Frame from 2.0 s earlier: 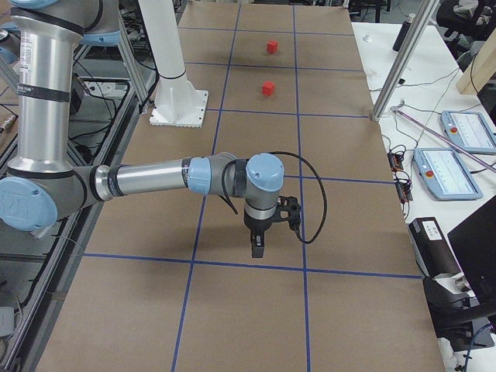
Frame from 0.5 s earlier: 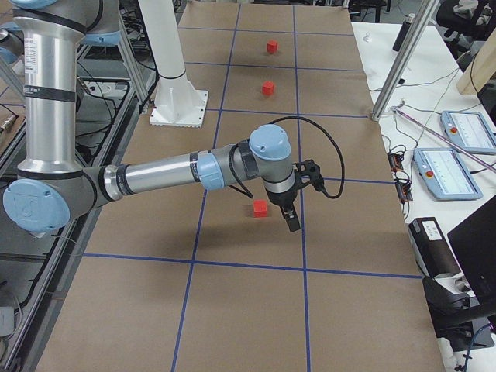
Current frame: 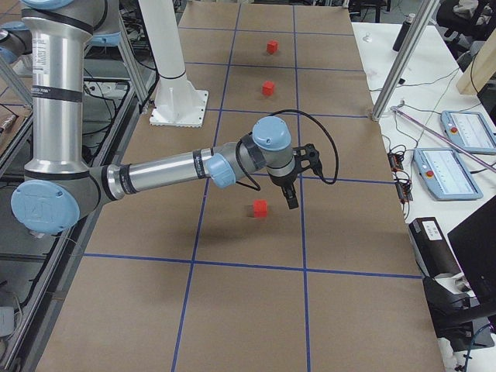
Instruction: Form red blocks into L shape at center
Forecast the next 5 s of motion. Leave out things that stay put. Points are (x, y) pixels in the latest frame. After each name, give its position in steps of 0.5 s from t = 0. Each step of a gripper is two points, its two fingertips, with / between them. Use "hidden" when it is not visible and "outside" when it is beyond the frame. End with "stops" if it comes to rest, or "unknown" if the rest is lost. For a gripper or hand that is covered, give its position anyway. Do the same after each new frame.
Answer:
red block: (260, 208) (260, 208) (260, 208) (260, 208) (260, 208) (260, 209) (260, 210) (267, 188) (277, 160) (274, 139) (269, 120)
robot's right gripper: (285, 180)/(293, 203) (283, 172)/(287, 193) (273, 183)/(277, 203) (264, 197)/(267, 216) (262, 195)/(265, 214) (262, 197)/(265, 215) (263, 200)/(266, 218) (264, 202)/(266, 213) (279, 161)/(281, 170) (280, 114)/(281, 122) (277, 96)/(276, 103)

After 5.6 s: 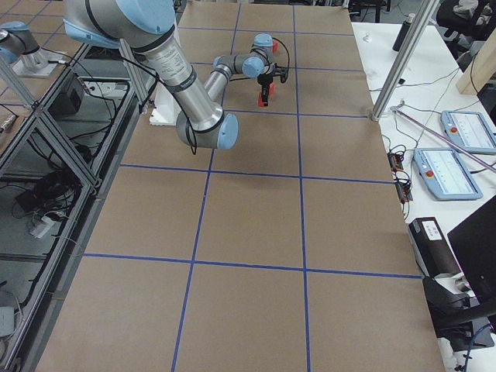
red block: (263, 99) (261, 102) (259, 105) (257, 107) (258, 108) hidden hidden hidden hidden (258, 108) (258, 108)
robot's left gripper: outside/(296, 0) outside/(295, 0) outside/(295, 0) outside/(295, 0) outside/(295, 0) outside/(297, 1) (299, 20)/(292, 24) (290, 52)/(283, 57) (285, 69)/(280, 75) (280, 75)/(274, 81) (273, 82)/(267, 88)
robot's right gripper: (267, 99)/(266, 106) (263, 102)/(262, 109) (261, 104)/(260, 110) (261, 105)/(260, 112) (263, 98)/(262, 110) (287, 88)/(286, 100) (315, 101)/(318, 115) (321, 129)/(327, 146) (319, 143)/(326, 160) stops

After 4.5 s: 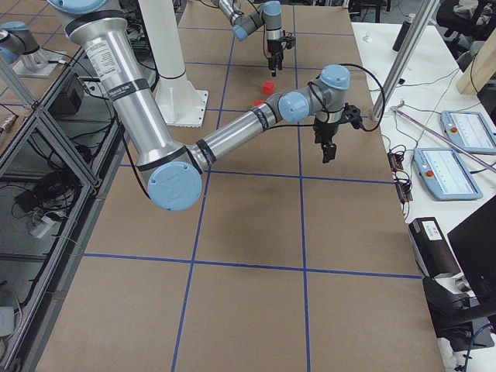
red block: (268, 88) (268, 88) (268, 88) (268, 88) (268, 88) (268, 88) (268, 88) (267, 84) (266, 80) (265, 77) (268, 80)
robot's left gripper: (280, 75)/(275, 81) (273, 81)/(267, 88) (272, 82)/(266, 90) (272, 83)/(267, 91) (273, 87)/(268, 95) (273, 88)/(268, 96) (272, 88)/(268, 96) (272, 89)/(268, 96) (270, 88)/(267, 93) (267, 79)/(265, 84) (269, 83)/(269, 89)

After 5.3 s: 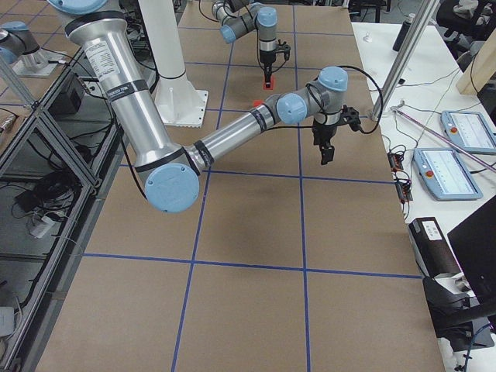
red block: (269, 82) (272, 89) (274, 93) hidden hidden hidden hidden hidden hidden hidden hidden
robot's left gripper: (272, 89)/(272, 95) (274, 94)/(275, 101) (274, 98)/(274, 104) (273, 100)/(272, 106) (273, 103)/(272, 110) (273, 106)/(272, 112) (272, 106)/(272, 113) stops

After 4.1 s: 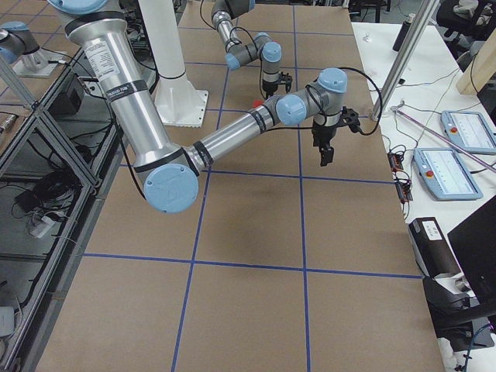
robot's left gripper: (271, 107)/(270, 114) (270, 108)/(269, 115) (270, 108)/(269, 115) (270, 109)/(269, 115) (270, 109)/(269, 116) (270, 110)/(268, 116) (269, 110)/(268, 116) (269, 109)/(268, 117) (270, 106)/(267, 117) (272, 98)/(270, 109) (278, 79)/(276, 89)

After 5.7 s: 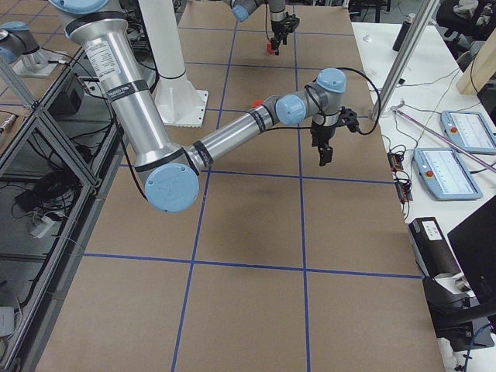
red block: (272, 47) (272, 47) (272, 47) (272, 47) (272, 47) (272, 47) (272, 47) (272, 47) (272, 47) (280, 47) (289, 46)
robot's left gripper: (286, 49)/(278, 58) (283, 44)/(275, 52) (280, 41)/(272, 47) (280, 41)/(275, 48) (280, 42)/(275, 49) (279, 45)/(273, 52) (277, 48)/(271, 55) (276, 49)/(270, 55) (276, 51)/(271, 56) (280, 53)/(275, 56) (294, 51)/(286, 54)

